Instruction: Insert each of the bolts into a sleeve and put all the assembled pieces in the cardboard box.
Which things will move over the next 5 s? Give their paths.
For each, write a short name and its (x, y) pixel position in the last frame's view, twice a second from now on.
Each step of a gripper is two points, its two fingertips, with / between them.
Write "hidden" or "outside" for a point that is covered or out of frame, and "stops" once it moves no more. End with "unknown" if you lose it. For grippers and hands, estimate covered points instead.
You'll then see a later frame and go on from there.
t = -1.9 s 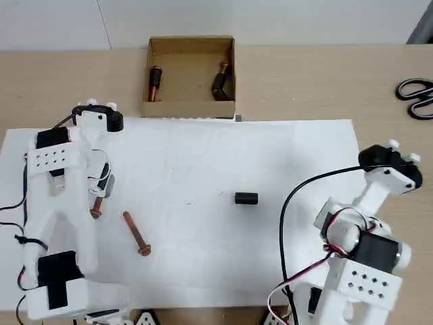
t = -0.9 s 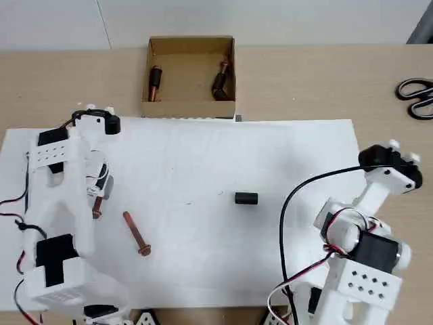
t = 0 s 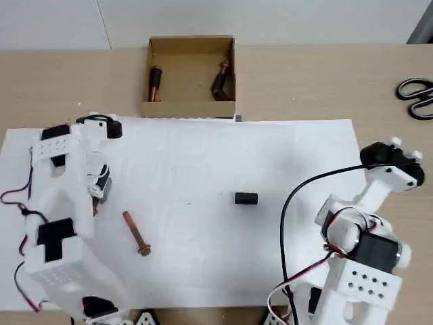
copper bolt: (99, 193) (109, 162) (118, 148) (125, 146) (127, 146) (127, 146) (127, 146) (127, 146) (130, 145) (137, 143) (144, 141)
left gripper: (92, 200)/(102, 202) (104, 168)/(113, 164) (113, 153)/(118, 145) (117, 151)/(119, 141) (106, 156)/(117, 144) (80, 152)/(97, 145) (84, 141)/(94, 150) (106, 138)/(109, 152) (122, 138)/(123, 150) (134, 137)/(135, 148) (145, 136)/(146, 146)

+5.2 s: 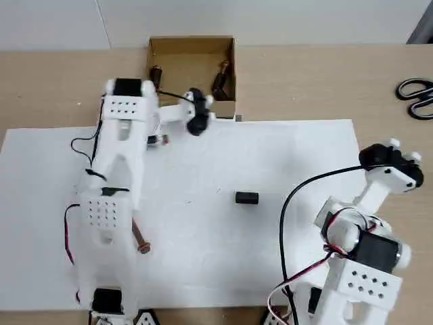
copper bolt: (147, 140) (168, 134) (195, 133) (204, 147) (191, 178) (196, 180) (204, 187) (201, 186) (202, 189) (205, 203) (211, 212)
left gripper: (150, 135)/(151, 146) (168, 126)/(174, 134) (191, 122)/(201, 126) (196, 134)/(210, 136) (179, 164)/(196, 164) (182, 170)/(200, 168) (191, 178)/(209, 176) (188, 175)/(205, 173) (190, 179)/(207, 177) (193, 191)/(211, 191) (193, 196)/(215, 203)
right gripper: (333, 211)/(345, 217) (298, 204)/(311, 206) (256, 199)/(270, 195) (231, 199)/(245, 192) (228, 209)/(242, 201) (216, 217)/(229, 209) (214, 216)/(228, 208) (210, 216)/(224, 208) (211, 212)/(224, 202) stops

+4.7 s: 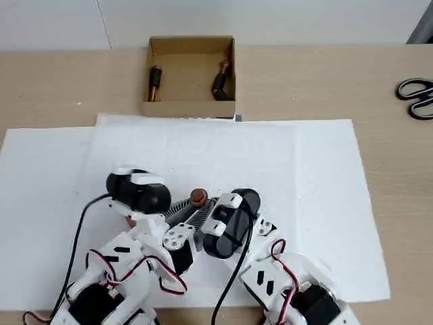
copper bolt: (206, 212) (214, 213) (223, 210) (237, 199) hidden hidden hidden hidden hidden hidden (206, 84)
black sleeve: hidden hidden (221, 206) (235, 194) hidden hidden hidden hidden hidden hidden (206, 79)
left gripper: (196, 198)/(214, 199) (192, 195)/(216, 206) (180, 189)/(204, 205) (144, 178)/(151, 178) stops
right gripper: (209, 215)/(223, 206) (210, 211)/(224, 202) (214, 206)/(229, 197) (229, 186)/(243, 179) (227, 138)/(241, 132) (207, 87)/(219, 81) (197, 76)/(209, 71) (193, 71)/(210, 65) (194, 73)/(213, 66) (199, 86)/(218, 80) (204, 100)/(222, 95)

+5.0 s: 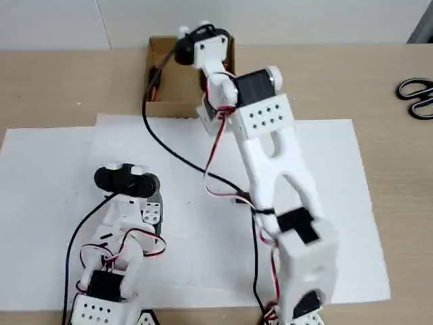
left gripper: (145, 178)/(153, 179) (145, 178)/(153, 179) (145, 178)/(153, 179) (145, 178)/(153, 179) (145, 178)/(153, 179) (145, 178)/(153, 179) (145, 178)/(153, 179) (145, 178)/(153, 179) (143, 176)/(151, 177) (139, 172)/(147, 173) (132, 179)/(141, 180)
right gripper: (204, 100)/(222, 95) (225, 159)/(239, 145) (233, 181)/(244, 165) (238, 195)/(247, 178) (242, 205)/(249, 188) (242, 205)/(248, 189) (238, 196)/(245, 185) (235, 177)/(245, 168) (244, 168)/(255, 161) (261, 165)/(273, 161) (276, 170)/(290, 168)

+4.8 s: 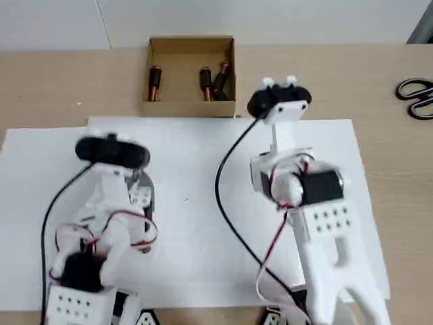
copper bolt: (137, 233) (137, 233) (137, 233) (137, 233) (137, 233) (136, 233) (128, 224) (125, 201) (124, 174) (144, 176) (165, 183)
left gripper: (137, 169)/(145, 171) (126, 194)/(136, 195) (116, 218)/(126, 219) (117, 226)/(132, 229) (120, 230)/(140, 233) (123, 231)/(142, 235) (122, 220)/(136, 221) (121, 199)/(133, 200) (119, 176)/(132, 177) (120, 164)/(141, 165) (124, 159)/(153, 158)
right gripper: (271, 163)/(284, 161) (285, 180)/(299, 179) (299, 198)/(314, 197) (302, 203)/(317, 202) stops

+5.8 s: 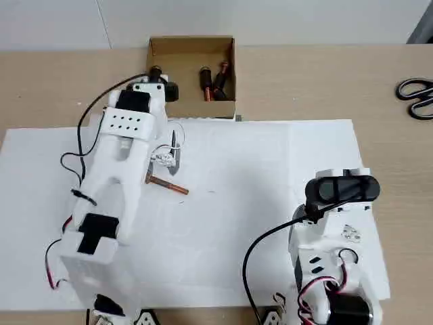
copper bolt: (166, 184) (166, 184) (166, 184) (167, 182) (168, 181) (167, 180) (163, 178) (158, 163) (157, 157) (154, 164) (149, 170)
white paper sheet: (183, 201) (183, 201) (183, 201) (183, 201) (183, 201) (182, 201) (176, 201) (167, 204) stops
left gripper: (147, 181)/(173, 175) (148, 182)/(173, 177) (150, 186)/(165, 181) (154, 186)/(168, 182) (154, 177)/(175, 171) (154, 179)/(177, 173) (155, 182)/(170, 178) (152, 168)/(163, 163) (152, 160)/(163, 159) (148, 166)/(159, 168) (143, 171)/(154, 175)

